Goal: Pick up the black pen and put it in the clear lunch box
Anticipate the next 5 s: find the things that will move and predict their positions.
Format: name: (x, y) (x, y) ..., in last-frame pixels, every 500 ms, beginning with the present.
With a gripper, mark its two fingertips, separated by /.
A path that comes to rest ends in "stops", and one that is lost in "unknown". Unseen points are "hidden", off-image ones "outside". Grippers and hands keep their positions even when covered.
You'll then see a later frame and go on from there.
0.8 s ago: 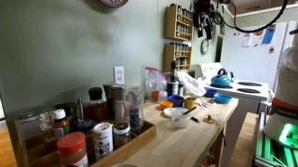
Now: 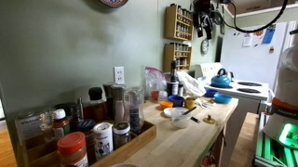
gripper: (209, 40)/(201, 38) (205, 41)/(198, 38) (200, 46)/(196, 45) (203, 55)/(201, 54) (194, 75)/(189, 80) (199, 84)/(192, 91) (198, 88)/(187, 94) (199, 102)/(188, 106) (199, 104)/(189, 108) (195, 111)/(187, 114) (195, 115)/(188, 119)

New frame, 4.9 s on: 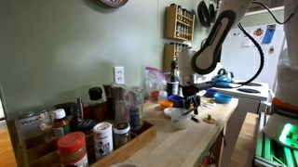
black pen: (192, 118) (190, 112) (188, 105) (185, 100) (180, 100) (175, 101) (173, 103) (172, 105) (173, 110) (174, 115) (173, 115)
gripper: (196, 114)/(188, 118) (191, 117)/(188, 118) (192, 114)/(191, 114) (186, 99)/(185, 100) (181, 98)/(179, 98) (177, 100)/(175, 101) (172, 103)/(171, 104) (171, 105)/(170, 105) (174, 110)/(173, 111) (177, 112)/(173, 115) (174, 109)/(167, 111)

